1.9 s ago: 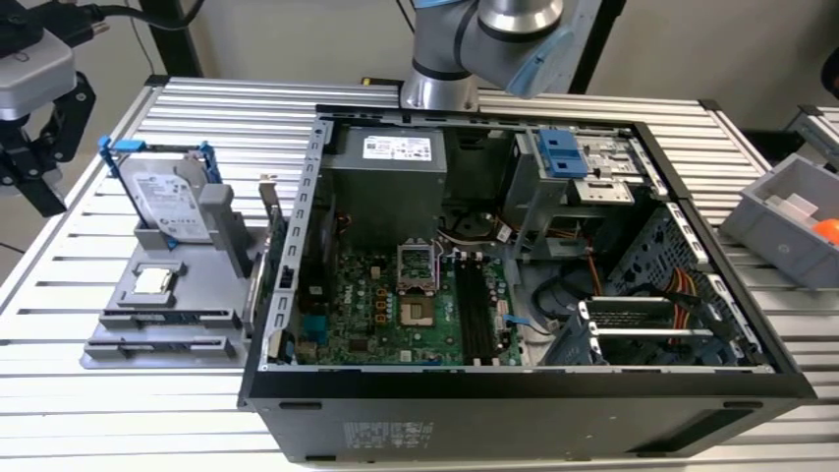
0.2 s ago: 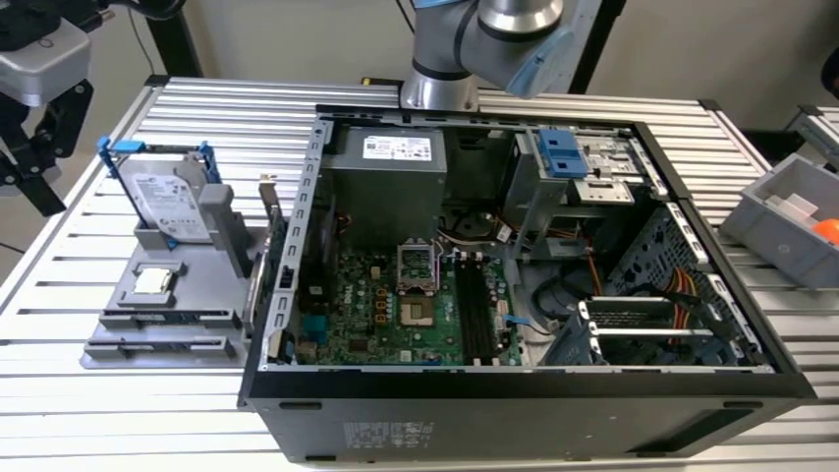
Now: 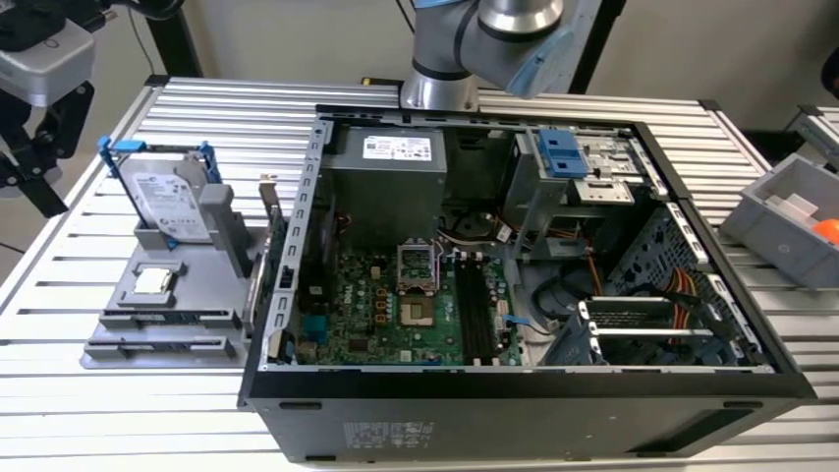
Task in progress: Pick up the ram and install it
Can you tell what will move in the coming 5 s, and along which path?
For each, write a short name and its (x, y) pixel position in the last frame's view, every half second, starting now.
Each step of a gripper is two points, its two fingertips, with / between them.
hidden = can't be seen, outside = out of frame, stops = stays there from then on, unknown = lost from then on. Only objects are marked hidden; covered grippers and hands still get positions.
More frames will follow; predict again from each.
gripper: (53, 205)/(53, 205) (56, 206)/(56, 206) (60, 206)/(60, 206) (61, 206)/(61, 206) (64, 206)/(64, 206) (66, 207)/(66, 207) stops

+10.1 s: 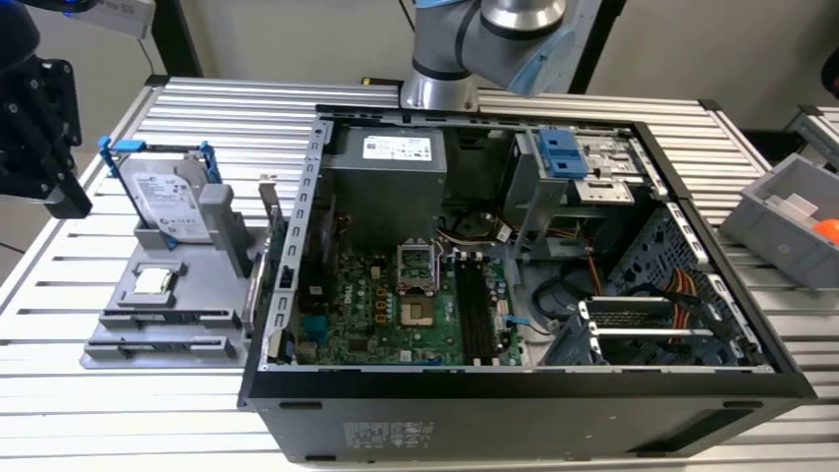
gripper: (75, 211)/(75, 211) (81, 204)/(81, 204) (85, 199)/(85, 199) (85, 199)/(85, 199) (94, 148)/(56, 233) (94, 148)/(56, 233) (94, 148)/(56, 233) (96, 150)/(57, 235) (99, 156)/(59, 240) (102, 160)/(63, 243) (105, 161)/(66, 243)

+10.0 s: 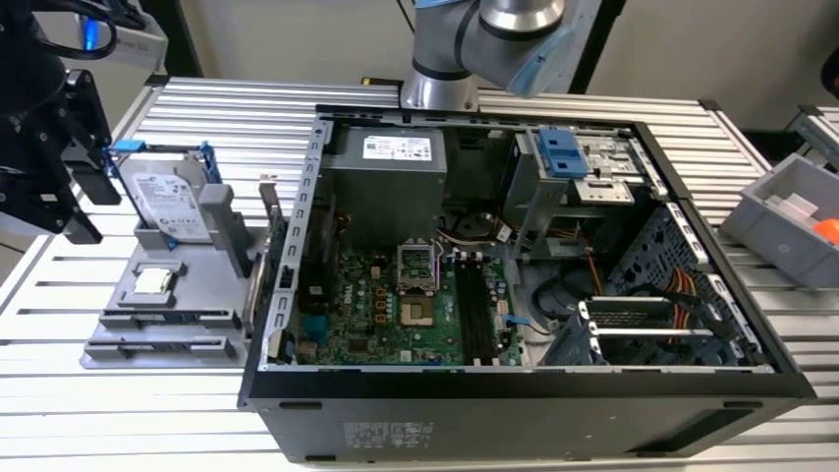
gripper: (110, 172)/(70, 253) (111, 174)/(71, 254) (112, 176)/(73, 257) (114, 180)/(76, 260) (116, 183)/(78, 264) (118, 186)/(80, 266) (120, 189)/(82, 269) (121, 191)/(83, 271) (122, 193)/(85, 273) stops

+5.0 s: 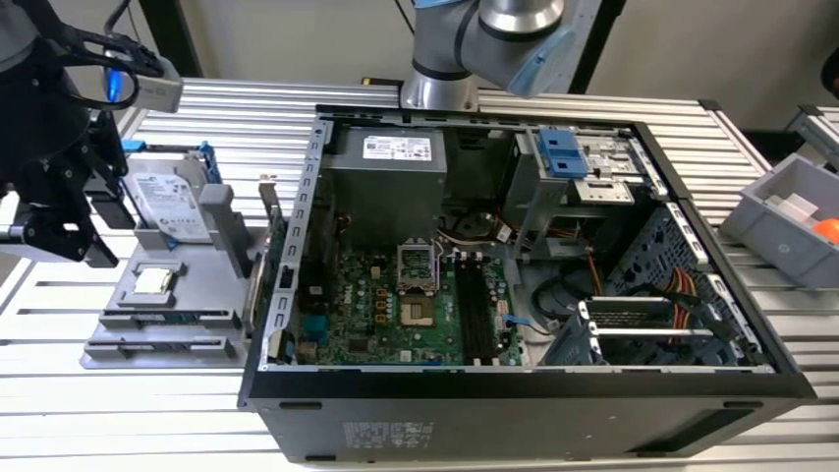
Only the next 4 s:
gripper: (125, 198)/(88, 277) (126, 200)/(89, 280) (127, 203)/(91, 282) (128, 205)/(91, 284) (129, 208)/(93, 287) (130, 212)/(94, 291) (130, 217)/(94, 296) stops

